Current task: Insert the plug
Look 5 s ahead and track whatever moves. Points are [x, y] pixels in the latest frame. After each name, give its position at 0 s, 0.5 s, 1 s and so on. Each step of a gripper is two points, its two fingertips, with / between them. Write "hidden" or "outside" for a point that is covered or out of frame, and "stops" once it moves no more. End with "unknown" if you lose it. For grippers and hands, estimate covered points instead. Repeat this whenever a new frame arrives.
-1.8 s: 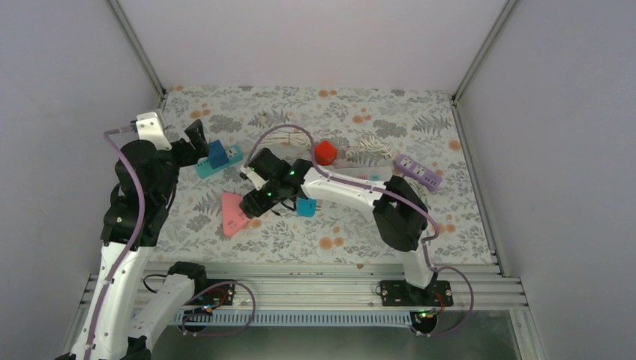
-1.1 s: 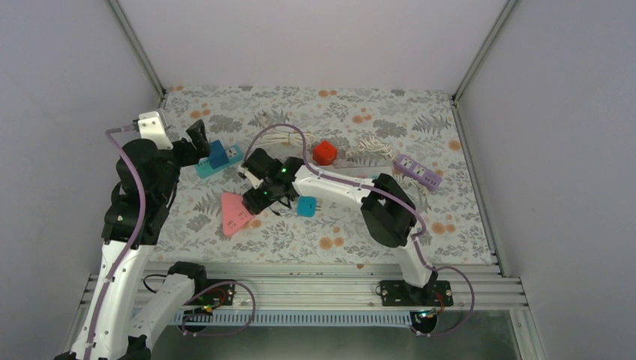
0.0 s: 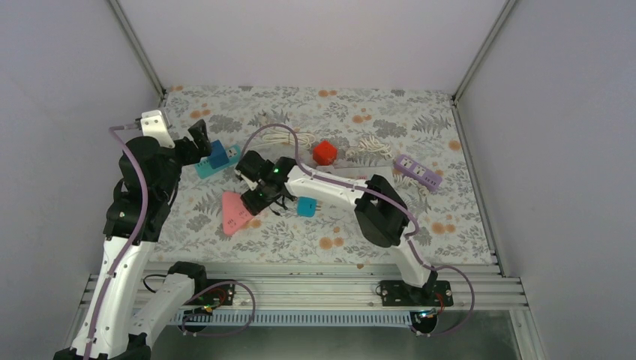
light blue square plug: [307, 207] [307, 207] [307, 207] [307, 207] [307, 207] [307, 207] [307, 207] hidden hidden hidden [293, 209]
robot's left gripper: [165, 129]/[202, 121] [170, 129]/[207, 122] [175, 129]/[210, 122] [172, 130]/[208, 122] [165, 130]/[201, 121] [162, 125]/[199, 115] [181, 129]/[216, 124] [190, 124]/[224, 123] [196, 125]/[229, 126] stops
robot's right gripper: [249, 207]/[264, 197] [257, 206]/[271, 194] [257, 207]/[271, 195] [258, 209]/[271, 196] [256, 208]/[270, 196] [249, 208]/[270, 189] [276, 197]/[299, 182] [296, 216]/[320, 203] [293, 214]/[317, 198] [291, 220]/[312, 203] [294, 227]/[310, 208]

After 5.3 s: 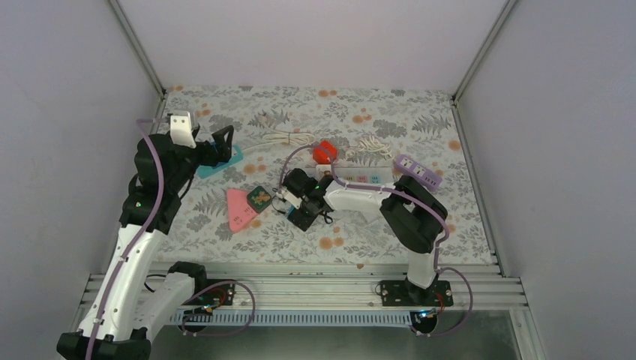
light blue square plug: [292, 210] [294, 194] [283, 160] [271, 159] [268, 158] [265, 157] [262, 156] hidden hidden hidden hidden
robot's left gripper: [198, 125]/[231, 127] [214, 120]/[244, 125] [256, 134]/[272, 137] [269, 153]/[280, 154] [269, 154]/[278, 156] [267, 158]/[275, 159] [268, 159]/[272, 159] [247, 165]/[252, 166] [235, 199]/[240, 200] [227, 200]/[233, 200] [234, 197]/[239, 197]
robot's right gripper: [296, 223]/[308, 207] [293, 201]/[308, 185] [280, 169]/[297, 151] [271, 168]/[284, 146] [262, 169]/[272, 144] [262, 170]/[271, 145] [261, 173]/[272, 145] [274, 174]/[294, 146] [262, 215]/[270, 205] [250, 218]/[257, 212] [262, 194]/[272, 191]

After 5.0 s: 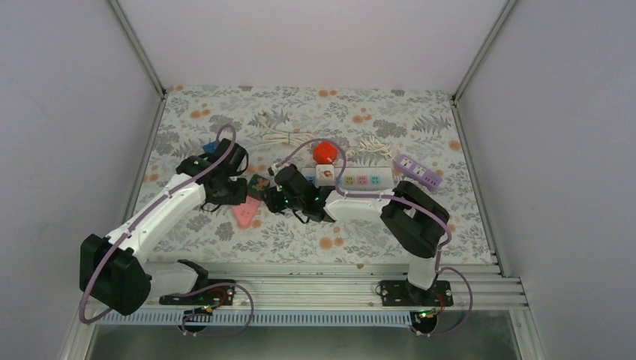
light blue square plug: hidden hidden hidden hidden hidden hidden hidden hidden [237, 204] [241, 204] [250, 202]
robot's left gripper: [233, 197]/[238, 197] [241, 208]/[246, 209] [238, 213]/[244, 214] [239, 213]/[245, 214] [240, 211]/[245, 213] [243, 212]/[248, 214] [245, 211]/[250, 213] [238, 202]/[243, 203] [236, 204]/[241, 204] [239, 206]/[244, 206] [250, 201]/[255, 202]
robot's right gripper: [262, 195]/[271, 192] [286, 184]/[298, 183] [288, 185]/[299, 184] [288, 184]/[300, 183] [289, 183]/[301, 183] [290, 183]/[302, 182] [290, 184]/[302, 184] [282, 191]/[298, 190] [256, 201]/[270, 198] [262, 190]/[273, 189] [273, 190]/[284, 190]

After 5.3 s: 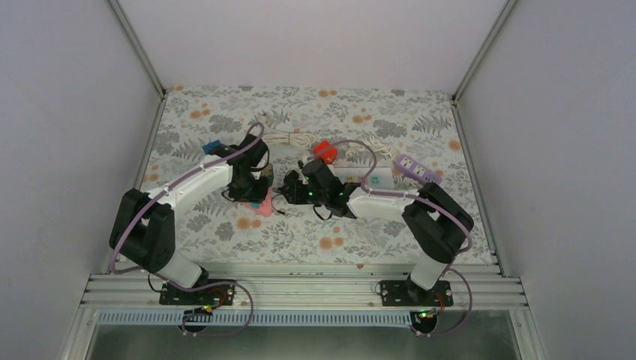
robot's left gripper: [256, 200]/[261, 200] [258, 203]/[263, 202] [260, 203]/[265, 203] [260, 202]/[265, 202] [259, 203]/[264, 203] [258, 206]/[263, 205] [246, 189]/[270, 190] [236, 149]/[265, 150] [234, 138]/[266, 148] [250, 143]/[279, 155] [253, 144]/[281, 158]
robot's right gripper: [282, 190]/[295, 190] [307, 185]/[324, 188] [312, 184]/[330, 188] [312, 184]/[329, 188] [313, 184]/[330, 188] [315, 186]/[332, 189] [319, 179]/[338, 183] [336, 174]/[366, 180] [373, 179]/[400, 193] [355, 161]/[383, 170] [313, 152]/[338, 147]

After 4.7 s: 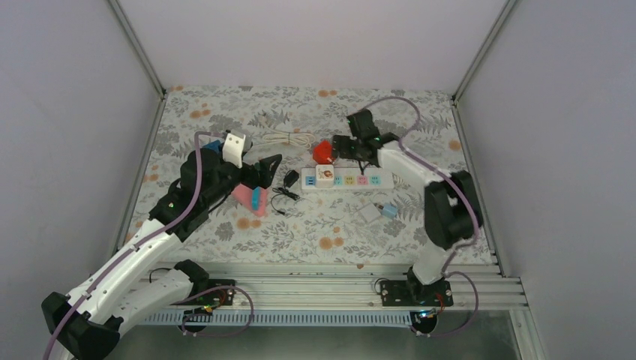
red cube plug adapter: [325, 152] [324, 152] [323, 141] [317, 127] [302, 138] [294, 139] [292, 135] [292, 129] [302, 117] [322, 123] [324, 129]
robot's left gripper: [252, 143]/[280, 156] [254, 145]/[282, 159] [253, 146]/[282, 157] [256, 144]/[285, 151] [263, 133]/[289, 133] [267, 126]/[283, 144] [287, 128]/[293, 155] [292, 133]/[295, 152] [300, 109]/[308, 132] [313, 119]/[320, 140] [315, 124]/[322, 145]
robot's right gripper: [333, 148]/[362, 151] [313, 156]/[337, 150] [318, 150]/[335, 144] [312, 127]/[329, 121] [299, 151]/[310, 138] [296, 146]/[300, 129] [299, 144]/[295, 129] [298, 146]/[293, 127] [314, 125]/[331, 109] [313, 131]/[338, 122] [313, 137]/[335, 132]

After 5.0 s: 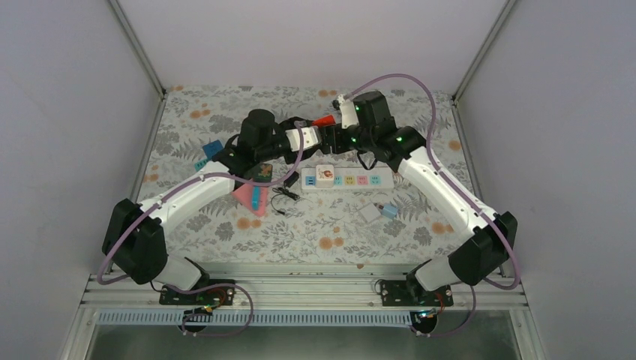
red cube plug adapter: [324, 129] [327, 137] [341, 153] [353, 168] [352, 171] stops
robot's left gripper: [314, 124]/[321, 145] [308, 116]/[323, 147] [258, 100]/[290, 116] [242, 114]/[274, 126] [214, 118]/[251, 128] stops
robot's right gripper: [313, 137]/[335, 132] [322, 138]/[339, 136] [347, 156]/[365, 156] [347, 172]/[365, 171] stops

